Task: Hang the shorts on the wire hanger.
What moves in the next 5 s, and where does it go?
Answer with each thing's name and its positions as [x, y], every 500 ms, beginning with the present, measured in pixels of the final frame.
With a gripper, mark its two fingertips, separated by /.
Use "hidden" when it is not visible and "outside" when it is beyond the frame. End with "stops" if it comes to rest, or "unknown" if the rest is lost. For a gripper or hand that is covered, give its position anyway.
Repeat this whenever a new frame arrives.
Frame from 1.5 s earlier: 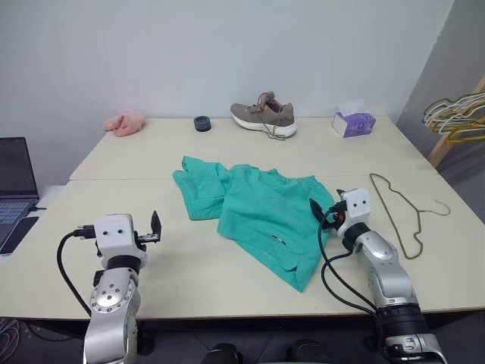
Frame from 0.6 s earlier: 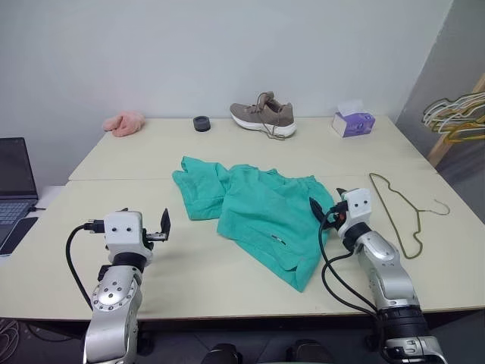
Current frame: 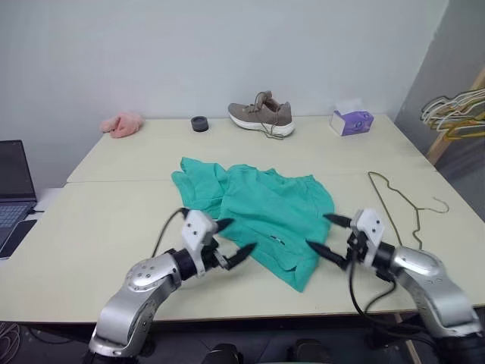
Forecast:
teal shorts: [258, 210] [249, 211] [241, 213] [224, 200] [214, 202] [208, 203] [208, 202] [206, 158] [200, 98] [193, 38] [217, 202]
olive green wire hanger: [402, 211] [391, 206] [380, 201] [377, 199] [378, 200] [376, 199] [378, 200] [373, 196] [366, 190] [359, 185] [357, 190]
left gripper: [234, 220]/[257, 243] [250, 237]/[264, 253] [267, 254]/[271, 262] [232, 221]/[233, 224] [199, 225]/[202, 228] [186, 227]/[189, 230] [172, 228]/[175, 231] outside outside outside [136, 250]/[136, 254]
right gripper: [305, 241]/[322, 215] [318, 251]/[331, 222] [331, 260]/[341, 228] [314, 238]/[323, 206] [283, 211]/[286, 180] [271, 210]/[268, 190] [276, 201]/[276, 198] [278, 145]/[278, 142] [272, 76]/[272, 72] [265, 6]/[265, 2] [253, 217]/[254, 215]

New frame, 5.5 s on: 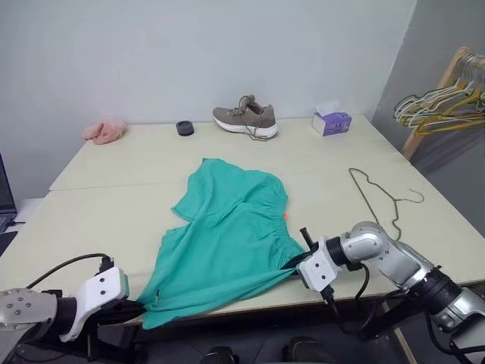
teal shorts: [227, 244] [233, 248] [236, 253] [236, 254] [221, 261] [212, 265] stops
olive green wire hanger: [383, 203] [380, 202] [382, 202] [385, 203] [365, 194] [352, 189] [350, 191] [342, 193] [299, 189] [256, 186] [236, 186]
left gripper: [145, 306]/[146, 309] [156, 304]/[158, 308] [164, 276]/[176, 311] [184, 214]/[202, 246] [211, 200]/[223, 233] [227, 192]/[235, 225] [226, 191]/[234, 225] [223, 193]/[232, 225] [209, 198]/[220, 226] [196, 203]/[207, 226] [196, 212]/[204, 228]
right gripper: [280, 269]/[280, 267] [296, 277]/[297, 274] [307, 306]/[287, 266] [299, 200]/[315, 177] [341, 208]/[358, 191] [363, 212]/[380, 197] [357, 211]/[371, 194] [352, 212]/[357, 204] [322, 200]/[326, 194] [293, 188]/[294, 184] [278, 185]/[279, 182]

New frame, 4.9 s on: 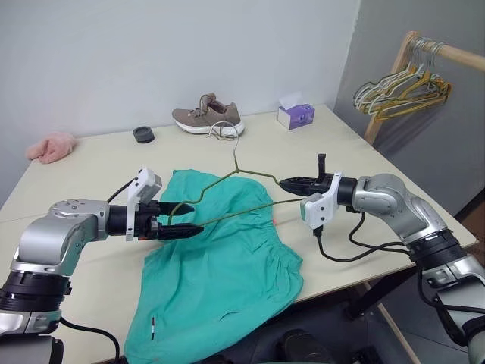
teal shorts: [213, 265] [211, 265] [211, 265] [211, 265] [211, 265] [211, 265] [211, 265] [211, 265] [207, 268] [202, 270] [202, 270]
olive green wire hanger: [236, 186] [236, 187] [239, 191] [248, 207] [255, 216] [255, 215] [273, 209] [318, 212] [326, 230] [315, 229] [309, 225]
left gripper: [195, 209]/[205, 228] [201, 224]/[204, 227] [202, 225]/[205, 230] [204, 231]/[208, 236] [207, 235]/[210, 241] [209, 233]/[212, 244] [193, 212]/[201, 232] [181, 206]/[194, 230] [187, 205]/[199, 229] stops
right gripper: [279, 185]/[280, 182] [277, 185]/[277, 182] [281, 210]/[279, 182] [287, 229]/[286, 196] [289, 239]/[289, 220] [289, 242]/[290, 236] [307, 244]/[308, 241] [344, 263]/[345, 260] [359, 280]/[360, 277] [351, 275]/[353, 272] [343, 277]/[345, 274]

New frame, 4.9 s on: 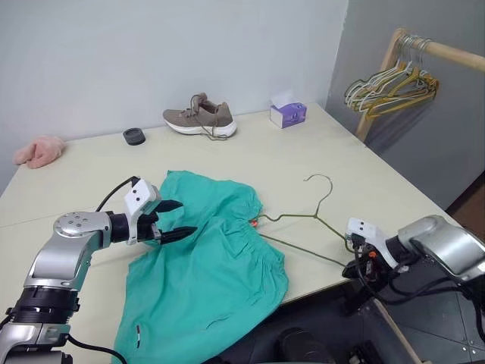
olive green wire hanger: [308, 224] [314, 227] [323, 227] [321, 225] [322, 224] [322, 226] [319, 228] [311, 228] [297, 226] [284, 214] [257, 213]
left gripper: [183, 205]/[198, 228] [183, 208]/[197, 231] [184, 208]/[199, 232] [185, 208]/[200, 233] [185, 209]/[200, 233] [185, 209]/[200, 233] [185, 210]/[200, 234] [186, 210]/[200, 234] [186, 209]/[200, 234] [184, 205]/[200, 229] [172, 179]/[190, 202]
right gripper: [341, 275]/[343, 272] [352, 282]/[353, 279] [357, 283]/[358, 280] [345, 280]/[347, 277] [347, 281]/[349, 278] [348, 284]/[349, 281] [345, 286]/[346, 283] [333, 286]/[334, 284] [314, 284]/[315, 282] [295, 270]/[296, 268] [286, 258]/[288, 255]

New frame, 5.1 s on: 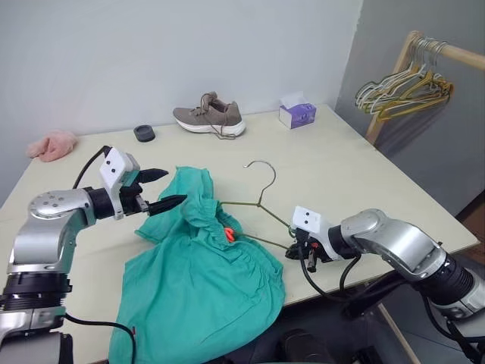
teal shorts: [196, 273] [193, 276] [193, 275] [193, 275] [192, 275] [193, 275] [193, 275] [193, 273] [203, 269] [214, 265] [224, 265]
olive green wire hanger: [251, 214] [233, 240] [238, 232] [242, 223] [245, 216] [243, 219] [243, 215] [243, 197] [240, 186] [237, 174] [238, 177]
left gripper: [169, 173]/[187, 196] [199, 203]/[200, 239] [198, 206]/[199, 241] [197, 209]/[197, 243] [197, 212]/[197, 242] [199, 226]/[201, 237] [199, 230]/[202, 234] [197, 221]/[199, 224] [195, 218]/[198, 220] [194, 214]/[196, 216] [193, 219]/[195, 221]
right gripper: [285, 256]/[286, 253] [282, 249]/[283, 246] [284, 246]/[285, 243] [287, 243]/[288, 240] [288, 240]/[289, 237] [287, 240]/[288, 237] [295, 251]/[295, 235] [303, 275]/[304, 245] [298, 256]/[298, 236] [293, 236]/[293, 227] [294, 227]/[295, 224]

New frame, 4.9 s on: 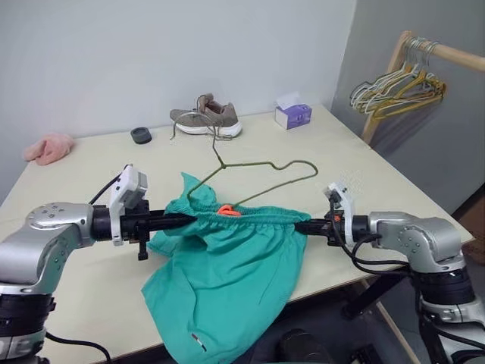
teal shorts: [223, 265] [230, 267] [233, 269] [233, 271] [235, 273] [235, 275] [234, 275] [235, 273] [240, 267] [251, 258] [327, 244]
olive green wire hanger: [238, 173] [236, 193] [233, 208] [227, 220] [238, 225] [242, 228] [243, 229] [246, 227] [254, 217] [272, 203] [374, 201]
left gripper: [195, 217]/[197, 219] [186, 226]/[188, 229] [179, 233]/[181, 236] [172, 234]/[174, 237] [188, 239]/[191, 242] [194, 242]/[197, 245] [195, 242]/[198, 245] [192, 235]/[198, 241] [182, 214]/[194, 227] [184, 194]/[199, 216] [254, 186]/[265, 217]
right gripper: [293, 227]/[294, 224] [299, 226]/[300, 223] [300, 227]/[301, 225] [299, 235]/[300, 232] [293, 239]/[296, 220] [291, 246]/[297, 221] [283, 246]/[292, 227] [279, 240]/[287, 229] [288, 237]/[293, 230] [304, 231]/[305, 229] [387, 237]/[388, 234]

